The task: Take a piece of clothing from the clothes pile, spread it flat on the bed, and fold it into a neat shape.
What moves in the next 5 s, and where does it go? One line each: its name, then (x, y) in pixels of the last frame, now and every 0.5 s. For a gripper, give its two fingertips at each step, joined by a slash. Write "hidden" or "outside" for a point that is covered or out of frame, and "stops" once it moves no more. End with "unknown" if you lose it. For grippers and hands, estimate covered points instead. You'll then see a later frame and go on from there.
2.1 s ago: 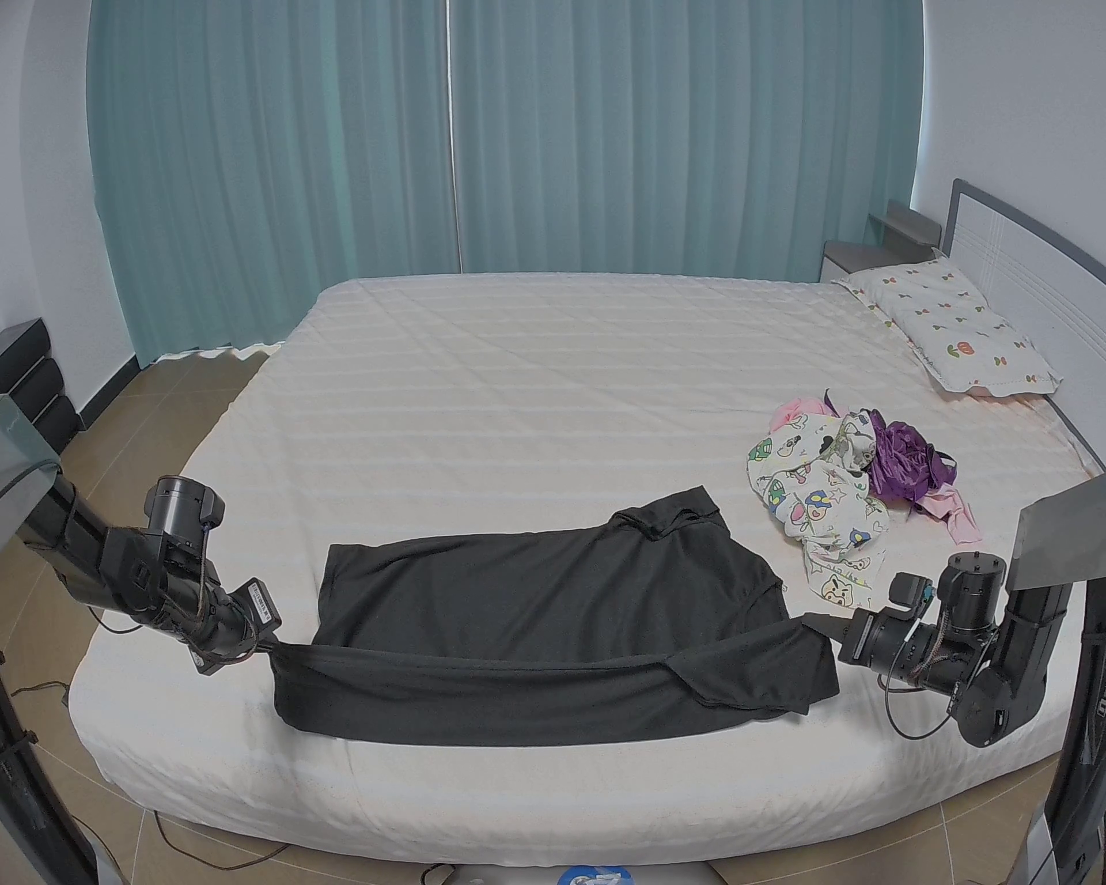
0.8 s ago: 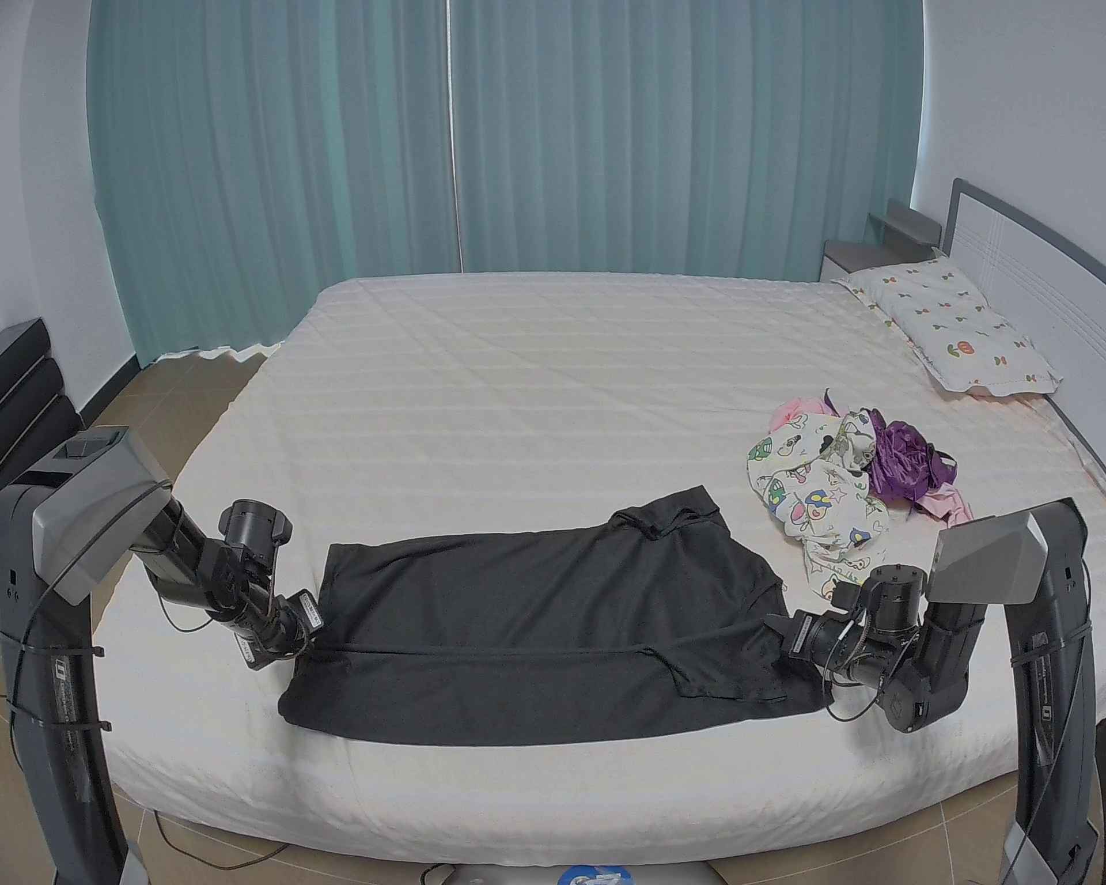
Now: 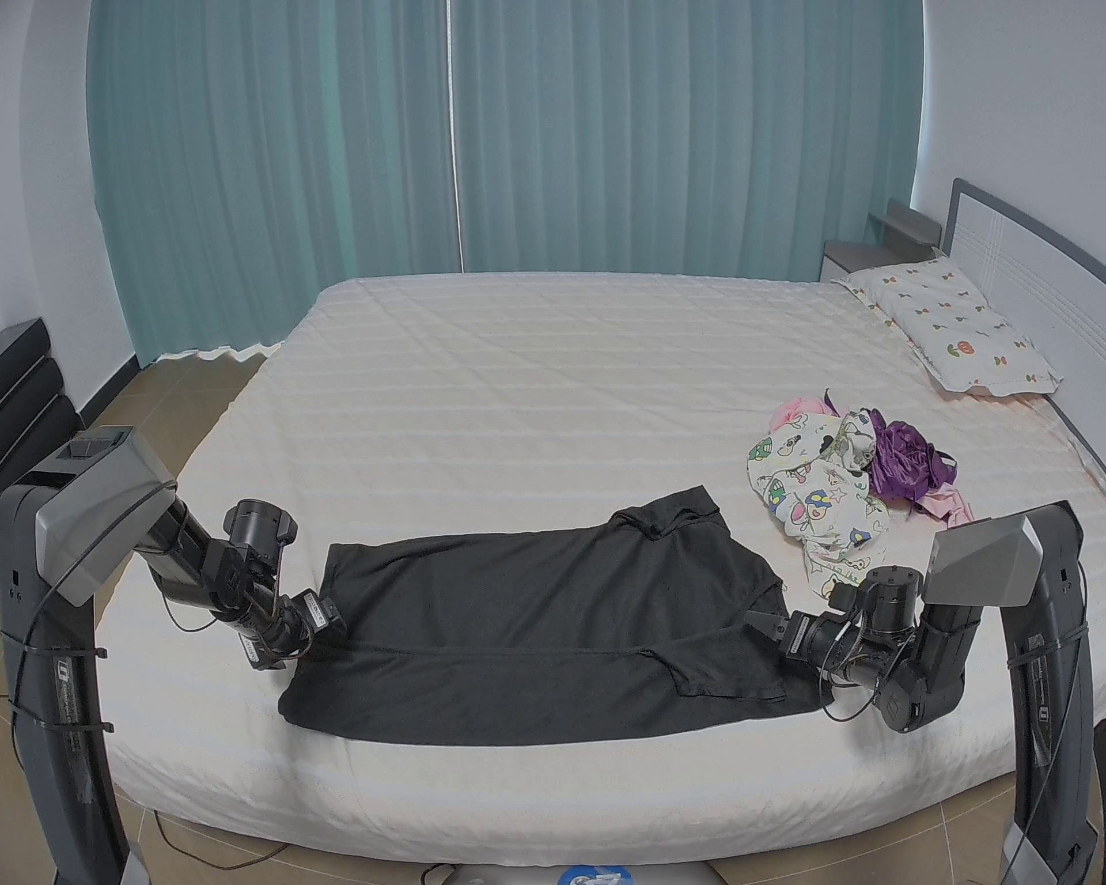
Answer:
black T-shirt: (570, 633) (570, 633) (576, 633) (582, 638) (586, 646) (591, 655) (592, 658) (592, 657) (590, 656) stops
robot's left gripper: (286, 663)/(344, 629) (280, 673)/(335, 631) (264, 672)/(312, 622) (262, 671)/(310, 621) (271, 668)/(318, 616) (291, 620)/(340, 569) (330, 552)/(374, 506) (341, 576)/(387, 536) (361, 566)/(364, 563) (353, 545)/(355, 542) (347, 542)/(350, 539)
robot's right gripper: (749, 608)/(791, 619) (781, 561)/(820, 593) (787, 549)/(823, 586) (785, 549)/(821, 586) (783, 550)/(820, 587) (778, 552)/(815, 588) (759, 573)/(804, 599) (762, 558)/(811, 580) (749, 527)/(800, 547) (737, 510)/(790, 527) (728, 515)/(769, 533)

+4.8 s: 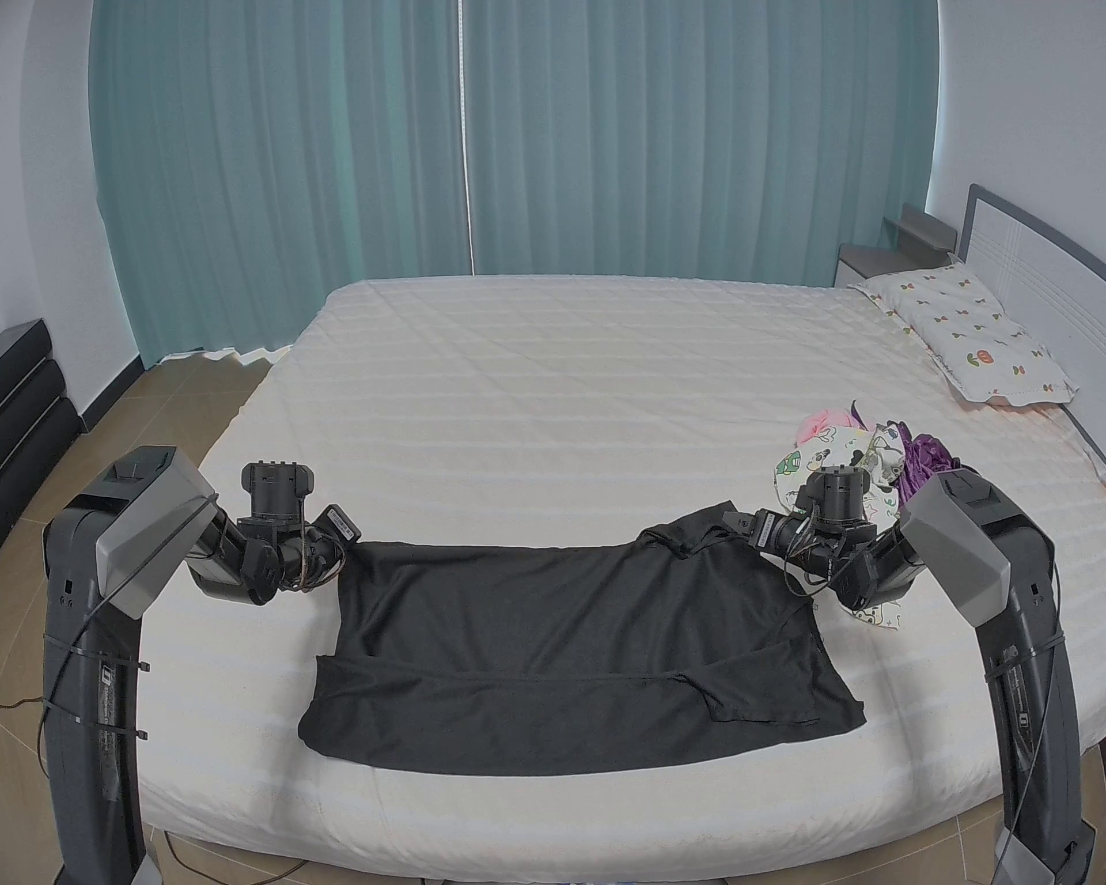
black T-shirt: (584, 652) (584, 652) (581, 650) (579, 647) (579, 645) (578, 644) (577, 646) (577, 646) (575, 643) (572, 636) (568, 630)
robot's left gripper: (348, 543)/(351, 540) (346, 543)/(349, 540) (340, 538)/(343, 535) (335, 539)/(337, 536) (335, 541)/(338, 538) (335, 542)/(338, 539) (335, 542)/(338, 539) (336, 543)/(338, 539) (335, 541)/(337, 538) (314, 521)/(316, 518) (310, 516)/(312, 513)
robot's right gripper: (729, 511)/(779, 528) (747, 519)/(749, 520) (746, 501)/(754, 506) (723, 505)/(770, 531) (735, 511)/(738, 513) (735, 493)/(745, 499) (722, 492)/(769, 519) (741, 507)/(748, 511) (753, 498)/(756, 500) (760, 488)/(763, 490) (756, 481)/(758, 482)

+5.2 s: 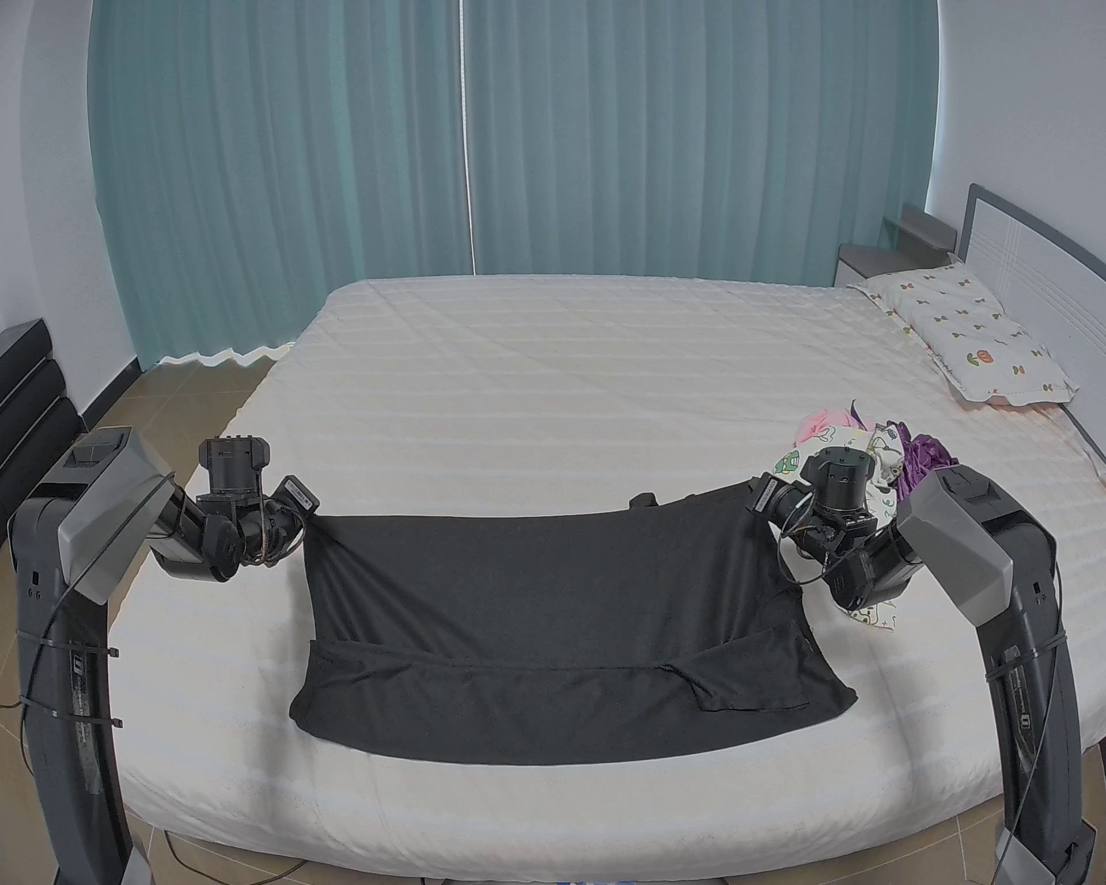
black T-shirt: (567, 627) (561, 623) (560, 623) (564, 635) (569, 653) (577, 664) stops
robot's left gripper: (306, 513)/(309, 510) (301, 508)/(304, 505) (299, 507)/(301, 504) (301, 528)/(304, 526) (300, 568)/(303, 565) (302, 610)/(306, 608) (291, 640)/(340, 614) (285, 636)/(330, 588) (294, 613)/(328, 552) stops
robot's right gripper: (760, 473)/(762, 474) (759, 481)/(762, 482) (771, 483)/(773, 484) (778, 501)/(781, 502) (787, 559)/(789, 560) (794, 605)/(797, 605) (763, 612)/(809, 619) (754, 558)/(805, 575) (741, 553)/(792, 571) (725, 554)/(777, 572) (720, 571)/(759, 583)

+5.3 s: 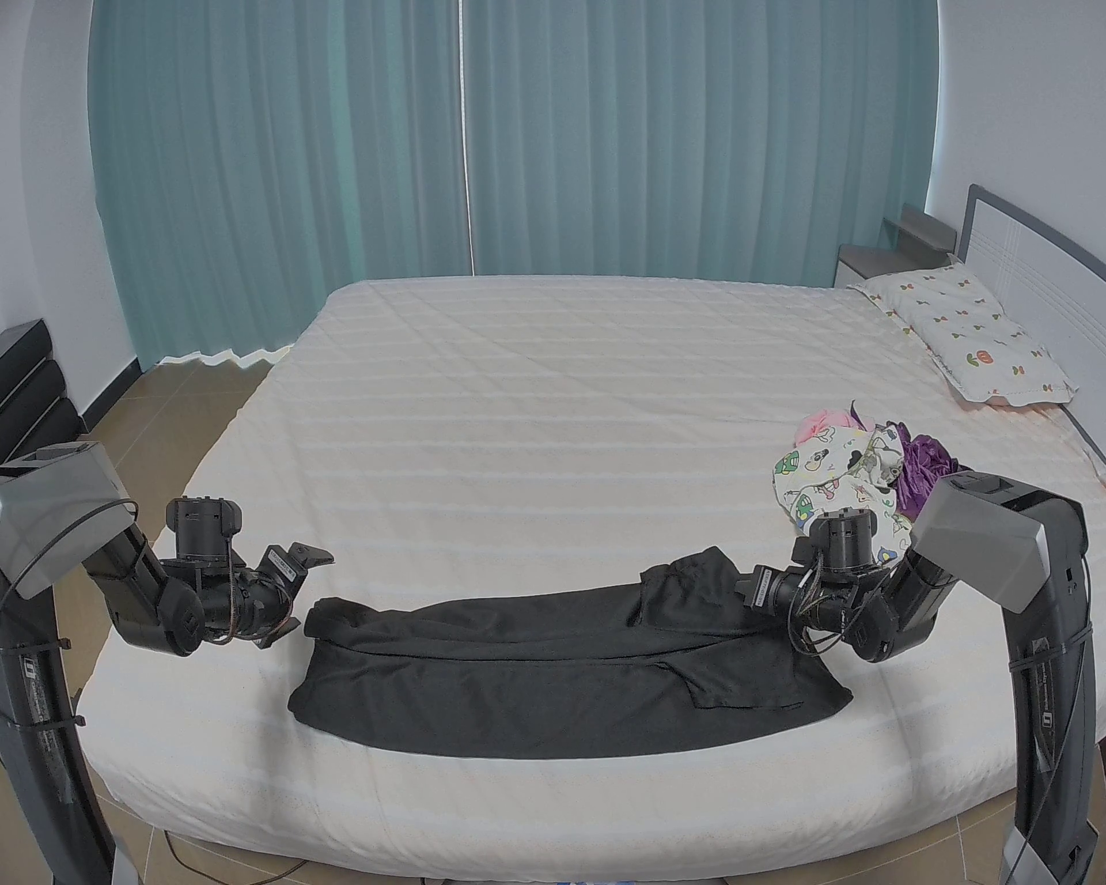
black T-shirt: (579, 667) (578, 668) (577, 670) (575, 671) (575, 671) (575, 671) (575, 670) (575, 669) (573, 654) (569, 629) (567, 659)
robot's left gripper: (298, 619)/(331, 559) (298, 620)/(331, 560) (298, 621)/(331, 561) (297, 625)/(330, 566) (300, 628)/(343, 575) (325, 614)/(327, 611) (318, 606)/(320, 603) (316, 601)/(319, 598) (312, 584)/(315, 581) (302, 523)/(304, 520) (305, 591)/(308, 588)
robot's right gripper: (741, 582)/(744, 583) (756, 589)/(758, 590) (764, 606)/(766, 606) (769, 608)/(780, 612) (758, 574)/(807, 608) (753, 587)/(801, 633) (731, 599)/(777, 649) (737, 606)/(759, 629) (748, 574)/(751, 577) (764, 487)/(766, 490) (758, 556)/(761, 558)

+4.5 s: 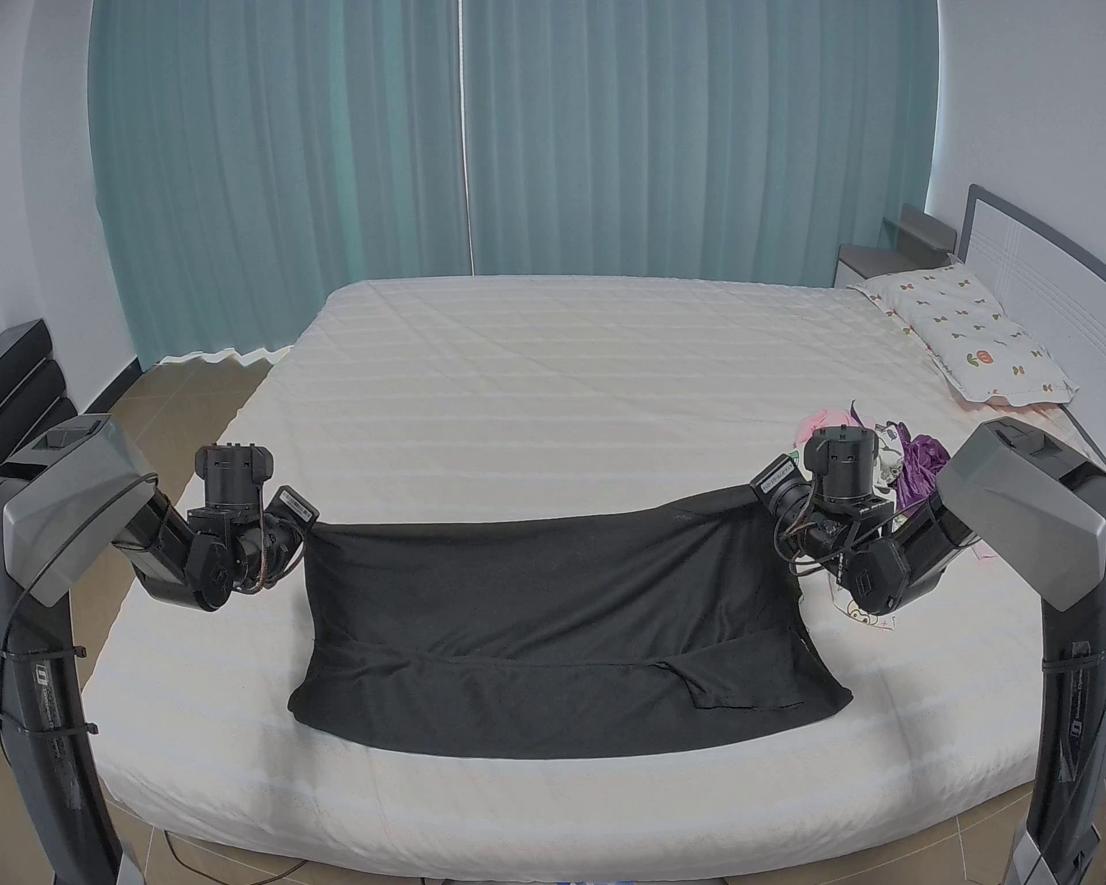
black T-shirt: (569, 629) (567, 659) (572, 664) stops
robot's left gripper: (302, 523)/(304, 520) (305, 591)/(308, 588) (306, 626)/(309, 624) (302, 648)/(317, 638) (278, 675)/(331, 634) (280, 714)/(333, 671) (286, 711)/(332, 676) (292, 715)/(295, 713) (289, 721)/(293, 719) (292, 716)/(296, 714) (259, 723)/(312, 678)
robot's right gripper: (764, 487)/(766, 490) (758, 556)/(761, 558) (760, 593)/(763, 595) (759, 608)/(763, 611) (755, 592)/(806, 634) (791, 625)/(831, 676) (800, 639)/(838, 692) (802, 660)/(841, 709) (801, 671)/(841, 720) (798, 681)/(839, 726) (801, 685)/(842, 731)

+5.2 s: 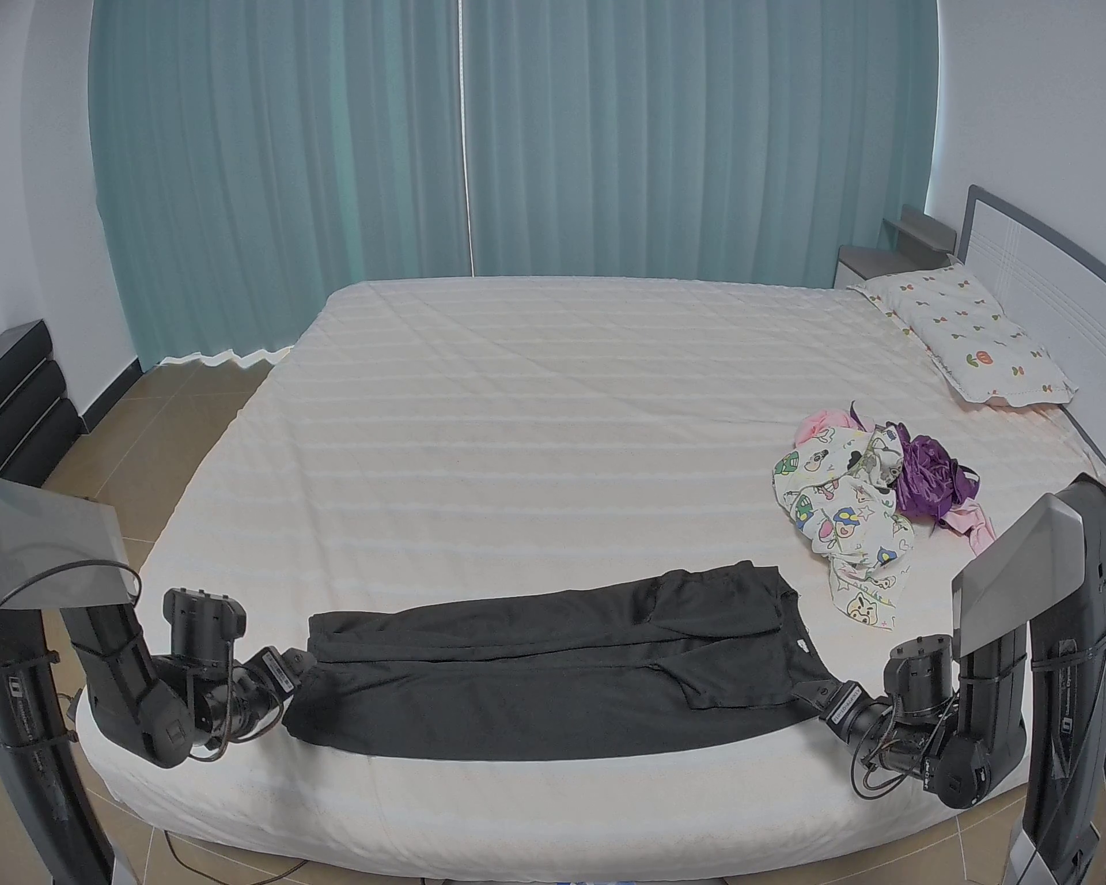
black T-shirt: (572, 669) (572, 669) (572, 669) (572, 665) (572, 661) (572, 652) (572, 643) stops
robot's left gripper: (256, 695)/(311, 653) (281, 655)/(346, 643) (293, 655)/(357, 647) (291, 650)/(355, 641) (293, 650)/(355, 637) (286, 640)/(349, 626) (307, 618)/(369, 605) (314, 627)/(376, 616) (344, 632)/(348, 632) (335, 631)/(339, 630) (331, 621)/(335, 620)

